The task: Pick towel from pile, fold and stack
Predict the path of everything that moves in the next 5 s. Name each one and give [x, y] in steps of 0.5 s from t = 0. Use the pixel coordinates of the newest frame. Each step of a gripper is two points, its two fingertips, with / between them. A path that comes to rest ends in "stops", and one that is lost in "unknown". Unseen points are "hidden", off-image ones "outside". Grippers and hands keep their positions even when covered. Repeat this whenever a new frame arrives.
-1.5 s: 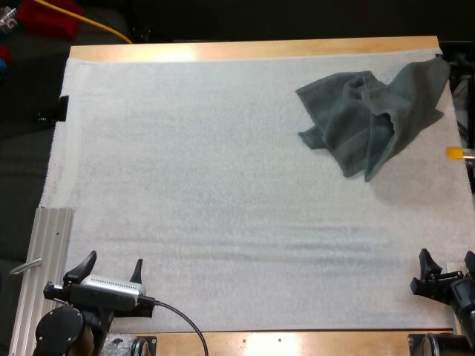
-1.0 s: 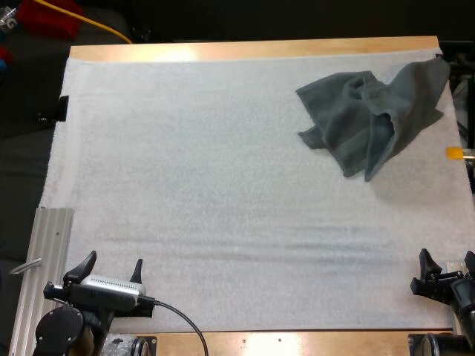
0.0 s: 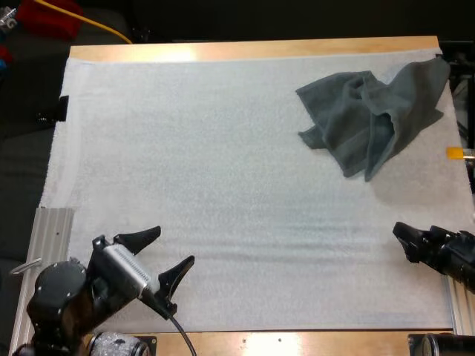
dark grey towel: [401, 110] [401, 110] [401, 110] [401, 110] [401, 110] [401, 111] [386, 120] [302, 152] [252, 180] [249, 194] [265, 205]
robot's left gripper: [157, 240]/[187, 262] [193, 224]/[218, 250] [190, 210]/[218, 234] stops
robot's right gripper: [398, 233]/[437, 225] [391, 203]/[424, 204] [380, 186]/[410, 189] [369, 169]/[401, 178] [364, 153]/[391, 163] [379, 158]/[380, 158] [371, 116]/[372, 116] [318, 103]/[319, 102] [248, 144]/[249, 143] [243, 159]/[243, 158] [284, 185]/[284, 183]

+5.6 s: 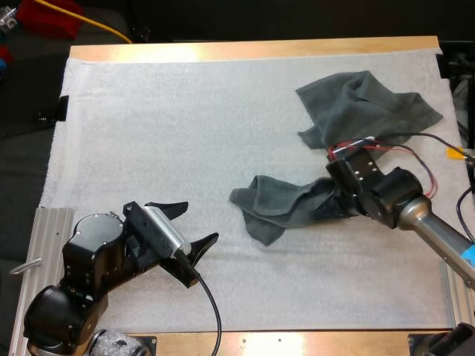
dark grey towel: [285, 205] [295, 208] [295, 210] [295, 210] [295, 210] [295, 210] [294, 209] [293, 207] [296, 203] [303, 197] [285, 186]
robot's right gripper: [342, 192]/[343, 191] [355, 199]/[386, 183] [336, 208]/[366, 188] [341, 229]/[373, 215] [342, 232]/[372, 224] [340, 226]/[369, 222] [347, 230]/[360, 228] [354, 226]/[355, 226] [353, 192]/[354, 192] [335, 149]/[336, 149] [306, 138]/[307, 137]

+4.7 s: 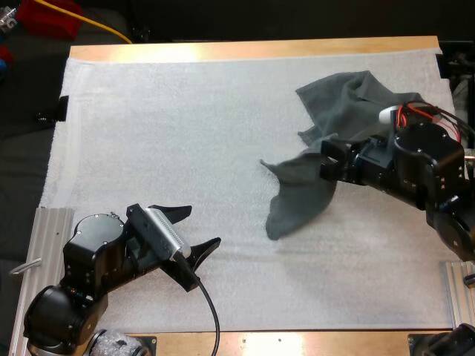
dark grey towel: [302, 188] [274, 185] [270, 191] [266, 197] [264, 202] stops
robot's left gripper: [194, 214]/[220, 238] [194, 214]/[220, 238] [194, 214]/[220, 238] [193, 213]/[220, 238] [195, 217]/[221, 241] [201, 234]/[228, 241] [211, 239]/[238, 237] [220, 239]/[246, 233] [229, 238]/[249, 233] [233, 238]/[240, 236] [220, 226]/[223, 227]
robot's right gripper: [324, 139]/[326, 138] [287, 133]/[288, 132] [233, 116]/[234, 115] [273, 179]/[274, 178] [325, 217]/[326, 216] [333, 219]/[334, 218] stops

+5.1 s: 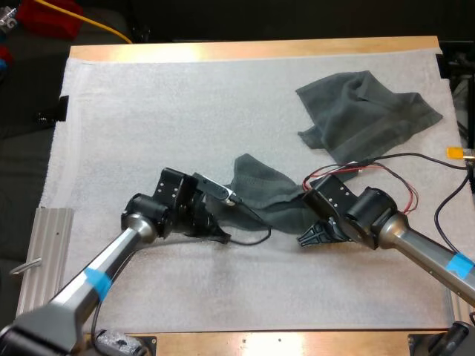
dark grey towel: [266, 201] [265, 201] [265, 201] [265, 201] [265, 201] [265, 201] [265, 201] [269, 200] [273, 205] [275, 212] [269, 221]
robot's left gripper: [219, 219]/[222, 220] [214, 209]/[225, 218] [222, 208]/[236, 235] [221, 211]/[233, 238] [224, 217]/[235, 243] [224, 214]/[233, 232] [232, 227]/[232, 228] [235, 217]/[235, 217] [239, 200]/[239, 200] [227, 202]/[227, 202] [220, 195]/[220, 196]
robot's right gripper: [332, 218]/[333, 217] [327, 217]/[328, 216] [327, 217]/[328, 216] [326, 218]/[327, 217] [325, 218]/[326, 217] [325, 218]/[326, 218] [325, 218]/[326, 218] [323, 214]/[324, 213] [324, 217]/[325, 217] [330, 213]/[331, 213] [315, 207]/[316, 206]

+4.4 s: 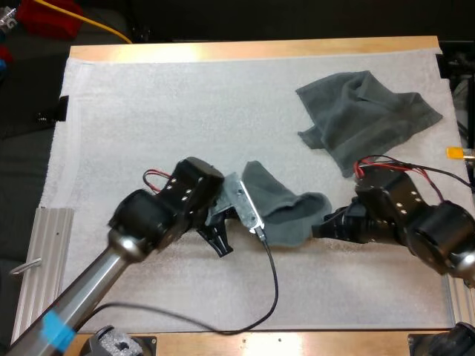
dark grey towel: [276, 210] [270, 219] [264, 229] [262, 242] [269, 268] [271, 280] [267, 275] [260, 263] [260, 248] [259, 235] [260, 226]
robot's left gripper: [230, 202]/[231, 203] [221, 198]/[222, 198] [218, 194]/[219, 194] [214, 216]/[214, 216] [226, 242]/[226, 243] [221, 251]/[221, 251] [230, 242]/[231, 243] [225, 220]/[226, 220] [225, 202]/[226, 203] [218, 178]/[218, 179] [218, 166]/[218, 167]
robot's right gripper: [328, 214]/[329, 213] [317, 215]/[318, 214] [319, 208]/[320, 208] [328, 224]/[329, 223] [332, 257]/[333, 256] [334, 276]/[335, 275] [333, 266]/[334, 265] [327, 235]/[329, 234] [317, 207]/[318, 207] [316, 183]/[317, 182] [318, 165]/[320, 165]

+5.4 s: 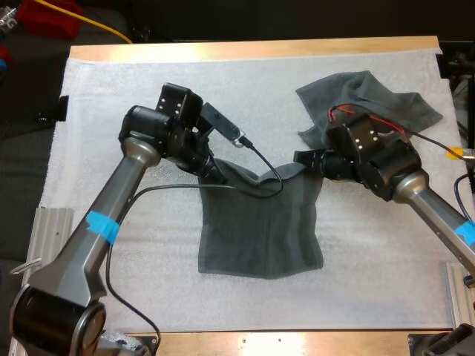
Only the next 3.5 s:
dark grey towel: [260, 220] [261, 214] [262, 211] stops
robot's left gripper: [216, 158]/[217, 158] [218, 155]/[218, 155] [208, 145]/[225, 153] [197, 137]/[224, 150] [179, 152]/[213, 165] [160, 184]/[196, 197] [152, 244]/[187, 254] [155, 255]/[188, 263]
robot's right gripper: [322, 156]/[323, 156] [325, 155]/[326, 155] [326, 150]/[331, 150] [306, 163]/[345, 153] [320, 179]/[360, 165] [310, 210]/[350, 190] [326, 220]/[368, 201] [320, 255]/[357, 244]

